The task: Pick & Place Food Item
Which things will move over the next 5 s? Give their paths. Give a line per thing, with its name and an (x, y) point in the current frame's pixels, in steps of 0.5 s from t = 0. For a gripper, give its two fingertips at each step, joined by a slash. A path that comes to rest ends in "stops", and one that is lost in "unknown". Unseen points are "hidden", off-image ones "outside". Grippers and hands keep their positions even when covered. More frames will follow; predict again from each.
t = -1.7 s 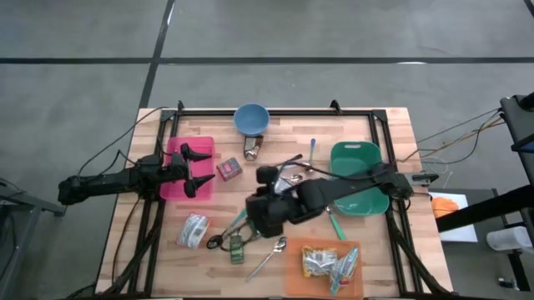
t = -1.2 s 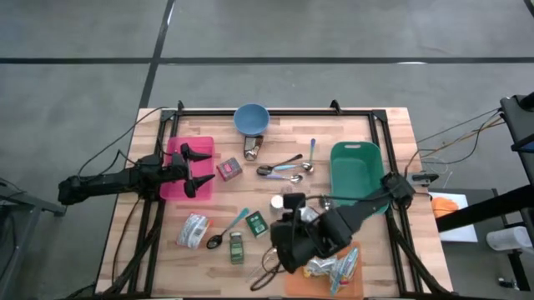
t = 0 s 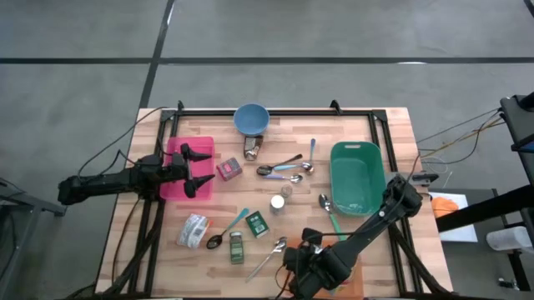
robot's right gripper: (294, 260)/(295, 256) (293, 268)/(294, 265) (291, 271)/(294, 259) (296, 260)/(300, 243) (304, 258)/(310, 243) (301, 269)/(305, 253) (298, 252)/(302, 236) (282, 245)/(285, 228) (265, 242)/(263, 225) (242, 226)/(241, 209) (223, 224)/(224, 208)

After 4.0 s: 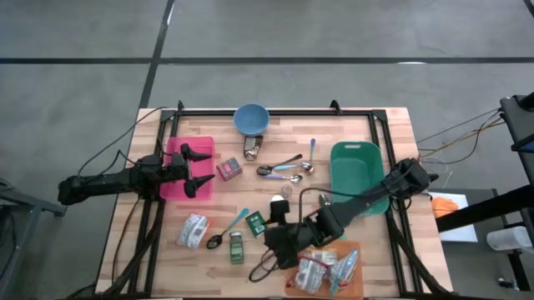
robot's right gripper: (265, 242)/(263, 225) (242, 226)/(241, 209) (223, 224)/(224, 208) (219, 235)/(217, 220) (213, 233)/(210, 219) (212, 232)/(208, 218) (213, 230)/(208, 216) (214, 227)/(206, 216) (211, 224)/(203, 213) (210, 225)/(202, 214) (210, 228)/(205, 222)

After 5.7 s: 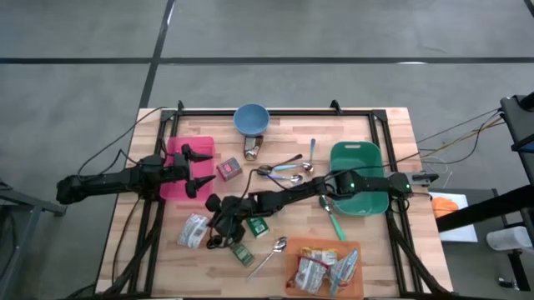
red, orange and white snack bag: (194, 231) (198, 230) (208, 233) (231, 232) (253, 232) (276, 231) stops
robot's right gripper: (207, 225)/(207, 225) (204, 223)/(203, 223) (204, 225)/(204, 225) (212, 223)/(212, 223) (247, 223)/(247, 223) (289, 232)/(289, 232) (297, 235)/(297, 235) (288, 234)/(287, 230) (294, 218)/(296, 208) (291, 232)/(295, 218) (281, 233)/(287, 220)

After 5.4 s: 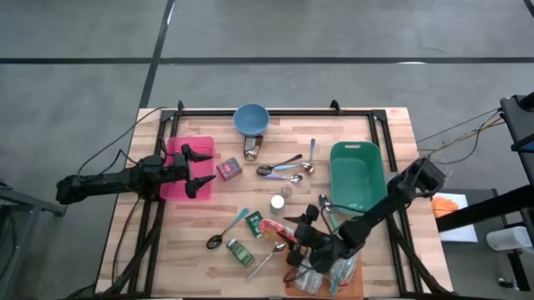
red, orange and white snack bag: (277, 231) (275, 228) (275, 228) (291, 231) (306, 233) (313, 234) (316, 238) (316, 244) (316, 248) stops
robot's right gripper: (277, 231)/(283, 218) (277, 227)/(280, 220) (278, 224)/(278, 224) (280, 223)/(280, 222) (302, 232)/(302, 231) (313, 237)/(313, 237) (310, 241)/(310, 240) (314, 250)/(314, 249) (313, 250)/(313, 250) (313, 250)/(313, 250) (310, 257)/(309, 244)

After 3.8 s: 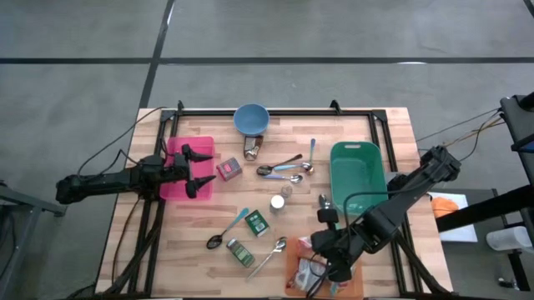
robot's right gripper: (315, 249)/(315, 249) (313, 251)/(313, 250) (311, 255)/(310, 248) (304, 258)/(302, 240) (292, 249)/(289, 230) (292, 219)/(290, 200) (317, 200)/(315, 182) (334, 196)/(331, 179) (338, 196)/(335, 181) stops

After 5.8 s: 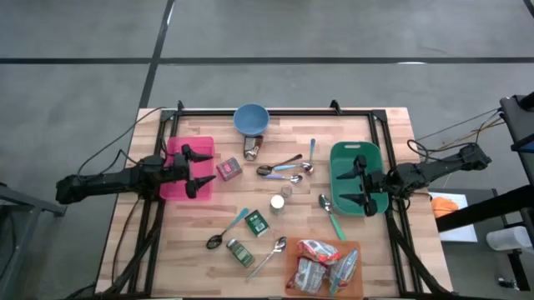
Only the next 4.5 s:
robot's right gripper: (339, 195)/(336, 179) (332, 196)/(329, 179) (306, 204)/(304, 186) (288, 200)/(289, 183) (277, 210)/(277, 194) (276, 212)/(277, 197) stops

